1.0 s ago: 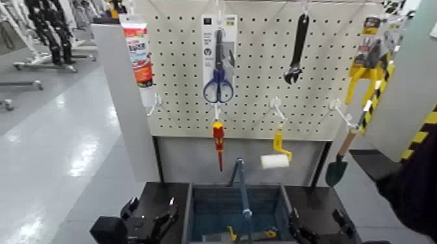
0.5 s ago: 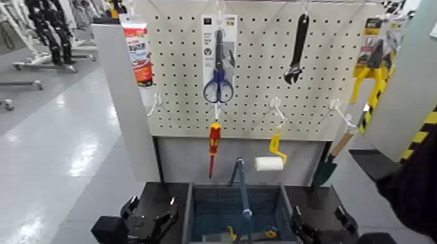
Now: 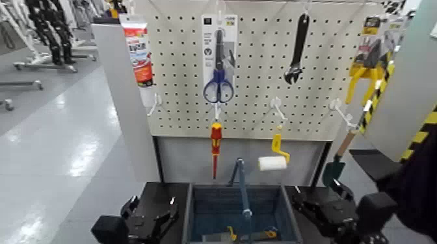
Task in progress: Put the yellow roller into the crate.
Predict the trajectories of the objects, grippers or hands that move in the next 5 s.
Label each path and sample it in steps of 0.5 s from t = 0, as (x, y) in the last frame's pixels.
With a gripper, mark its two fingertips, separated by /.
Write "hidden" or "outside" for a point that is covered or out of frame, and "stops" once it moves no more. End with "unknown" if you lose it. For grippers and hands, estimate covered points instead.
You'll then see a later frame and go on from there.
yellow paint roller: (274, 153) (275, 153) (273, 153) (274, 153) (274, 153) (273, 153) (272, 152) (271, 152) (270, 152) (273, 157) (279, 171)
robot's right gripper: (295, 192)/(332, 184) (292, 174)/(323, 161) (284, 163)/(311, 148) (278, 157)/(301, 140) (272, 154)/(292, 137) (268, 149)/(280, 138) (268, 142)/(268, 141) (269, 140)/(269, 140) (265, 141)/(266, 141) (273, 142)/(274, 141) (280, 158)/(281, 158)

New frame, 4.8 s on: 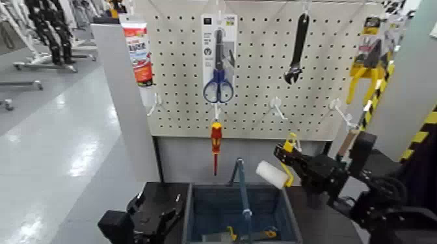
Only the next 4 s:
yellow paint roller: (279, 164) (279, 182) (268, 199) (261, 213) (260, 218) (259, 223) (259, 228) stops
robot's right gripper: (278, 151)/(278, 151) (278, 168)/(279, 168) (266, 185)/(267, 184) (258, 193)/(261, 192) (263, 195)/(279, 187) (271, 194)/(296, 184) (284, 197)/(317, 190) (295, 206)/(335, 203) (297, 215)/(340, 211)

